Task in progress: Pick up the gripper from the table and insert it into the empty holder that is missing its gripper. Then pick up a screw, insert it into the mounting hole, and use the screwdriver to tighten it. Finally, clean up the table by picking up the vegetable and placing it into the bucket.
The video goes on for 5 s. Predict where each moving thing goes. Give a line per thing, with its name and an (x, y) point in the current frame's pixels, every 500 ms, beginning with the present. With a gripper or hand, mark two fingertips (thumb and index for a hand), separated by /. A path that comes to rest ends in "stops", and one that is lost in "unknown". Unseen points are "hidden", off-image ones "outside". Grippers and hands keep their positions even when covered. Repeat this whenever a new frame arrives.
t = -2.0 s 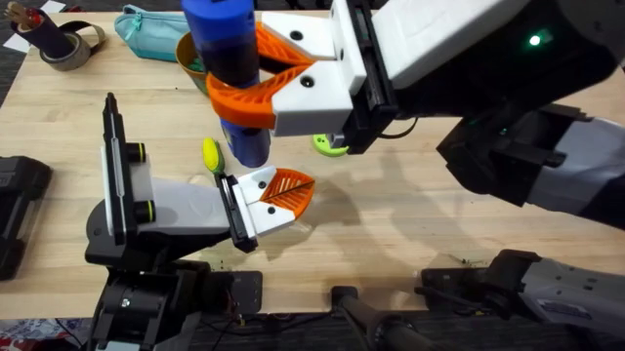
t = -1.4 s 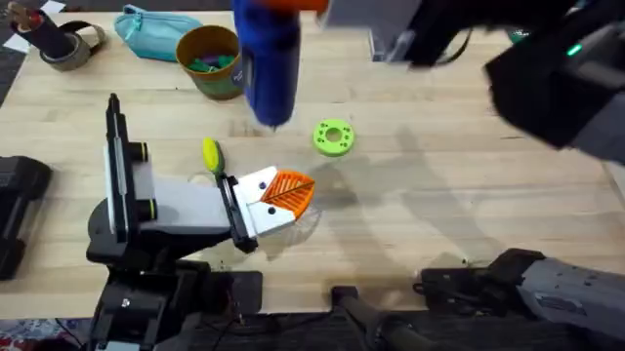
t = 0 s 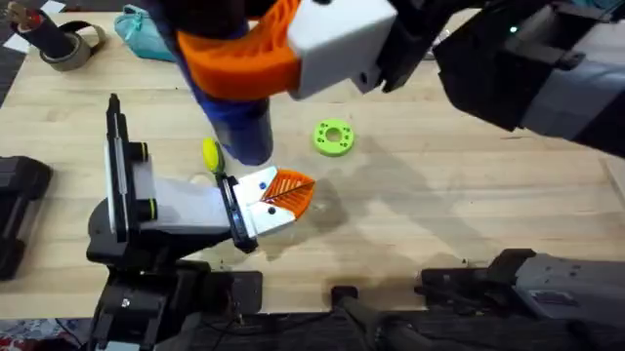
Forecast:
blue electric screwdriver: (215, 44) (218, 58) (218, 73) (218, 79) (220, 82) (222, 85) (224, 89) (224, 93) (224, 96) stops
right gripper: (179, 41)/(193, 4) (195, 73)/(203, 29) (202, 98)/(206, 54) (204, 105)/(207, 62) (206, 106)/(208, 64) (208, 108)/(209, 67) (209, 111)/(211, 70) (211, 115)/(212, 74) (211, 117)/(212, 76) stops

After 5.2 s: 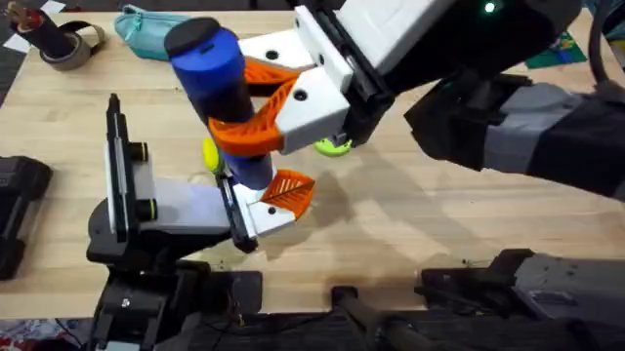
right gripper: (209, 121)/(210, 79) (209, 122)/(210, 80) (209, 122)/(210, 81) (209, 123)/(210, 82) (211, 124)/(212, 83) (213, 124)/(214, 83) (213, 124)/(214, 83) (211, 120)/(212, 81) (208, 117)/(209, 78) (205, 108)/(209, 70) (204, 90)/(211, 60)

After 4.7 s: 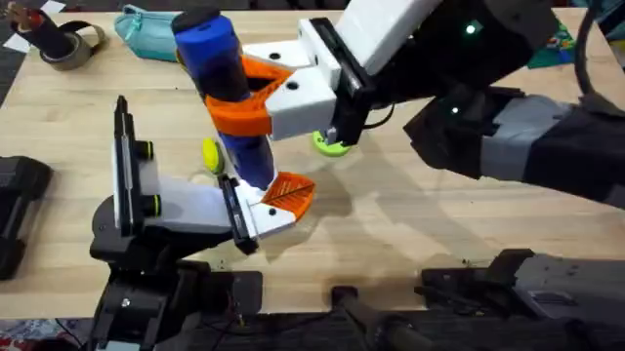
blue electric screwdriver: (226, 96) (227, 92) (229, 111) (232, 130) (230, 124) (227, 113) (224, 105) (223, 112) (221, 101) (219, 87) (220, 71)
right gripper: (206, 100)/(211, 64) (203, 84)/(211, 57) (213, 121)/(213, 82) (223, 158)/(215, 108) (220, 151)/(214, 103) (213, 133)/(212, 91) (209, 122)/(211, 83) (212, 138)/(209, 94) (212, 134)/(209, 87) (211, 124)/(209, 75) (212, 110)/(211, 59)

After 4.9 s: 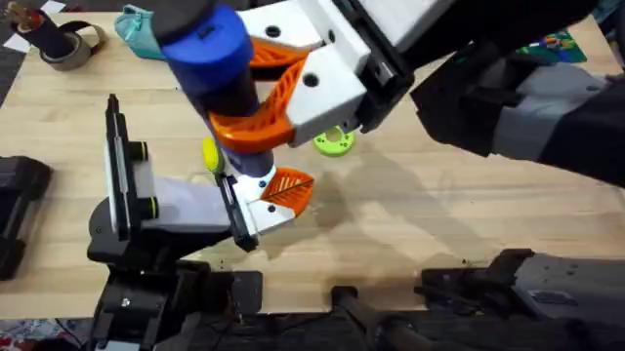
blue electric screwdriver: (218, 75) (230, 56) (234, 46) (212, 67) (214, 73) (216, 78) (218, 82) (219, 87) (220, 90) stops
right gripper: (210, 117)/(209, 65) (219, 83)/(220, 36) (221, 63)/(222, 19) (197, 91)/(199, 47) (198, 92)/(201, 51) (200, 93)/(203, 54) (201, 96)/(205, 58) (203, 101)/(205, 62) (205, 105)/(206, 66) stops

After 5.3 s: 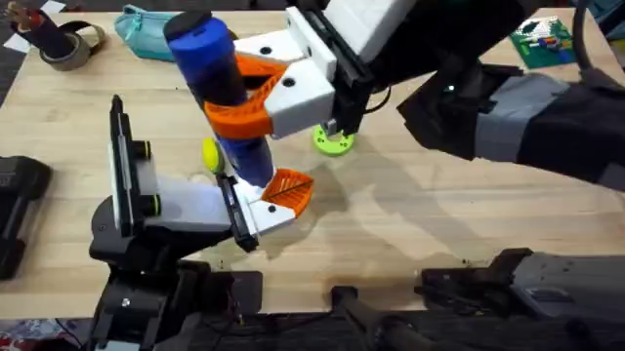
blue electric screwdriver: (221, 94) (220, 92) (220, 88) (238, 74) (268, 53) (298, 33) (354, 59) (400, 83) (421, 96) (426, 105) (426, 107)
left gripper: (312, 177)/(313, 180) (312, 176)/(313, 179) (311, 175)/(312, 178) (311, 175)/(312, 177) (311, 175)/(312, 177) (311, 175)/(312, 177) (311, 175)/(312, 177) (311, 175)/(312, 177) (311, 175)/(312, 177) (307, 165)/(316, 183) (298, 148)/(323, 192)
right gripper: (204, 104)/(206, 68) (204, 105)/(205, 67) (204, 103)/(205, 64) (220, 82)/(223, 50) (249, 48)/(254, 29) (278, 15)/(285, 8) (329, 46)/(346, 31) (371, 79)/(394, 53) (392, 99)/(408, 77) (398, 112)/(411, 92) (398, 113)/(410, 93)

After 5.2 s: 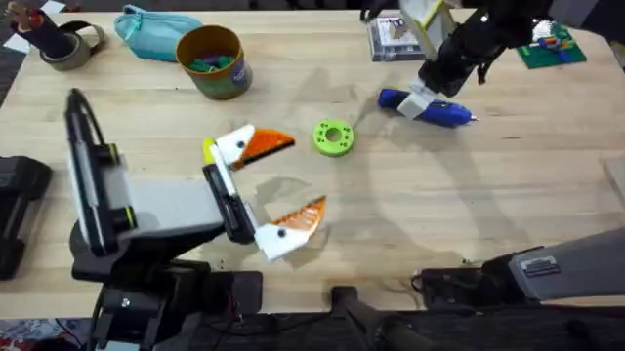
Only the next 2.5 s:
blue electric screwdriver: (426, 107) (426, 107) (426, 107) (426, 107) (426, 107) (414, 131)
left gripper: (295, 141)/(325, 196) (252, 113)/(296, 137) (237, 105)/(285, 119) (233, 106)/(279, 118) (222, 105)/(269, 114) (207, 103)/(257, 109)
right gripper: (397, 113)/(410, 94) (385, 104)/(400, 85) (384, 102)/(399, 82) (393, 104)/(410, 84) (404, 106)/(438, 90) (425, 106)/(478, 92)
human hand: outside outside outside (410, 239)/(417, 228) (408, 166)/(422, 148) (402, 143)/(422, 126)

